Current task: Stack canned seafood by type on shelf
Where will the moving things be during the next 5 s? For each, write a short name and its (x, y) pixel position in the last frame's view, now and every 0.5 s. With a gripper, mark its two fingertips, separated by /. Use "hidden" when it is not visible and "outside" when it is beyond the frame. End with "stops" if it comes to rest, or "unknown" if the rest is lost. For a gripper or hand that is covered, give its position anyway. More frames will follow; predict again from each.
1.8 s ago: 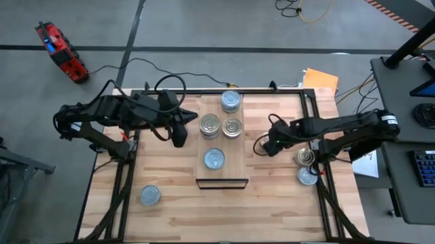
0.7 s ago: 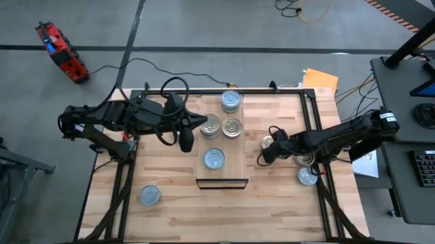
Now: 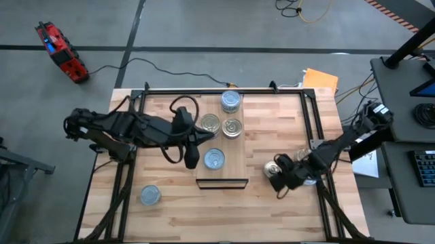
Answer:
gold-lid seafood can: (272, 169) (272, 169) (272, 169) (272, 169) (269, 175) (263, 180) (264, 177) (264, 176) (264, 177) hidden (264, 176)
robot's left gripper: (214, 135)/(214, 135) (220, 157)/(220, 157) (220, 175)/(220, 175) (213, 188)/(213, 188) (212, 191)/(212, 191) (211, 191)/(211, 191) (211, 191)/(211, 191) (211, 191)/(211, 191) (211, 190)/(211, 190) stops
robot's right gripper: (274, 180)/(274, 180) (271, 178)/(271, 178) (268, 177)/(268, 177) (271, 176)/(271, 176) (270, 180)/(270, 180) (265, 187)/(265, 187) (273, 179)/(273, 179) (276, 172)/(275, 171) (273, 179)/(267, 167) (271, 181)/(265, 169) (272, 183)/(270, 176)

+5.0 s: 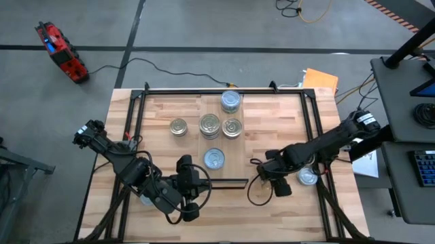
gold-lid seafood can: (264, 176) (260, 163) (237, 127) (234, 123) stops
robot's left gripper: (212, 187)/(212, 187) (207, 174)/(207, 174) (196, 141)/(196, 141) (185, 121)/(185, 121) (190, 117)/(190, 117) (189, 110)/(189, 110) (189, 106)/(189, 106) stops
robot's right gripper: (273, 183)/(271, 175) (265, 167)/(266, 161) (241, 126)/(244, 127) (236, 120)/(238, 123) (236, 122)/(239, 125) (235, 122)/(239, 126) stops

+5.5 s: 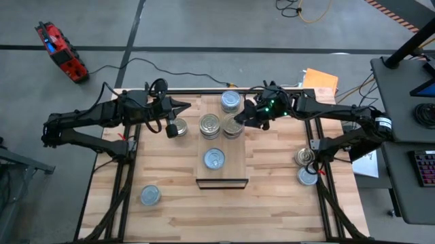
robot's left gripper: (191, 105)/(191, 105) (191, 104)/(191, 104) (191, 103)/(191, 103) (191, 103)/(191, 103) (192, 103)/(192, 103) (192, 107)/(192, 107) (189, 137)/(189, 137) (174, 172)/(174, 172) (180, 182)/(180, 182) stops
robot's right gripper: (234, 119)/(241, 124) (233, 119)/(240, 123) (234, 117)/(240, 121) (234, 117)/(240, 121) (238, 113)/(244, 117) (246, 122)/(249, 122) (250, 142)/(250, 141) (254, 157)/(254, 156) (276, 174)/(276, 174) (292, 172)/(293, 172) (301, 176)/(301, 175)

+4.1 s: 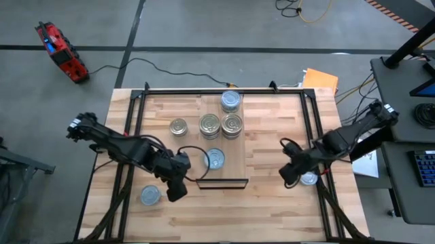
blue-lid seafood can: (307, 176) hidden hidden hidden (285, 184) (280, 186) (277, 187) (277, 188) (278, 189) (279, 190) (279, 193)
robot's left gripper: (182, 182)/(182, 182) (179, 180)/(179, 180) (179, 180)/(179, 180) (183, 177)/(183, 177) (186, 177)/(186, 177) (196, 182)/(196, 182) (199, 187)/(199, 187) stops
robot's right gripper: (284, 175)/(284, 175) (293, 172)/(293, 172) (304, 176)/(304, 176) (301, 179)/(301, 179) (285, 182)/(285, 181) (287, 176)/(287, 176) (280, 191)/(280, 190) (283, 194)/(283, 193) (286, 196)/(286, 196) (286, 195)/(286, 195) (285, 199)/(285, 199)

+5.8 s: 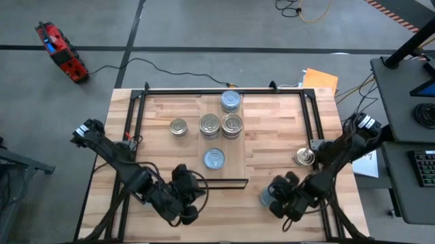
blue-lid seafood can: (270, 197) (270, 197) (268, 198) (261, 204) (253, 206) (244, 206) (236, 207) (230, 207) (226, 206) (221, 206) (221, 206)
robot's left gripper: (205, 193)/(205, 193) (204, 205)/(204, 205) (198, 204)/(198, 204) (196, 222)/(196, 222) (197, 225)/(197, 225) (197, 225)/(197, 225) (200, 219)/(200, 219) (200, 215)/(200, 215) (205, 218)/(205, 218) (210, 217)/(210, 217) (214, 210)/(214, 210)
robot's right gripper: (271, 195)/(271, 195) (277, 194)/(277, 194) (282, 189)/(282, 189) (275, 198)/(275, 198) (268, 200)/(268, 200) (275, 210)/(275, 210) (256, 210)/(256, 210) (242, 206)/(243, 206) (237, 212)/(237, 212) (226, 212)/(226, 212) (229, 215)/(229, 215)

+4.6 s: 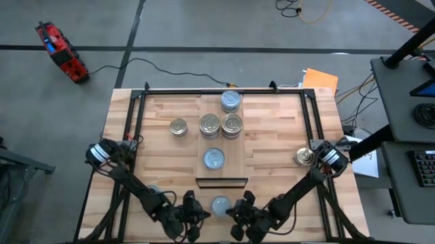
robot's right gripper: (226, 212)/(226, 212) (233, 217)/(233, 217) (239, 216)/(239, 216) (226, 203)/(226, 203) (227, 206)/(227, 206) (229, 214)/(229, 214) (228, 210)/(228, 210) (227, 214)/(227, 214) (233, 213)/(233, 213) (236, 217)/(236, 217) (231, 214)/(236, 212)

